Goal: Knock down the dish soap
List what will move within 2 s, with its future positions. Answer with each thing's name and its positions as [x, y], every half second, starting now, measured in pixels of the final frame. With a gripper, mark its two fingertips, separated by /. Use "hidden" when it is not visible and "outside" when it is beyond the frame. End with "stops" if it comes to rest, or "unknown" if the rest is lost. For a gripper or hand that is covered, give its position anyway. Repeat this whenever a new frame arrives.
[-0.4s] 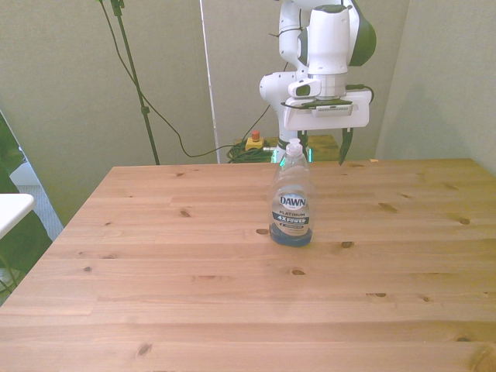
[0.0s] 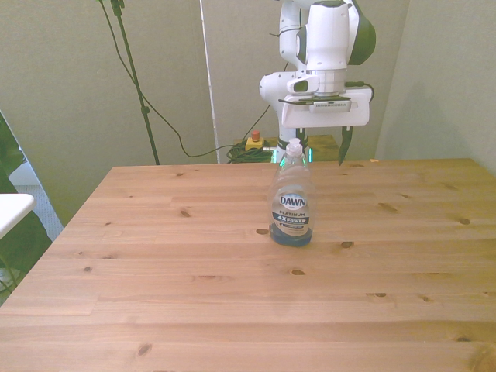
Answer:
clear Dawn dish soap bottle: [292, 198] [292, 198] [291, 199] [290, 228] [290, 299]
robot gripper: [304, 165]/[339, 165] [283, 170]/[319, 172] [283, 182]/[299, 184] [283, 201]/[286, 202] [281, 229]/[284, 229]

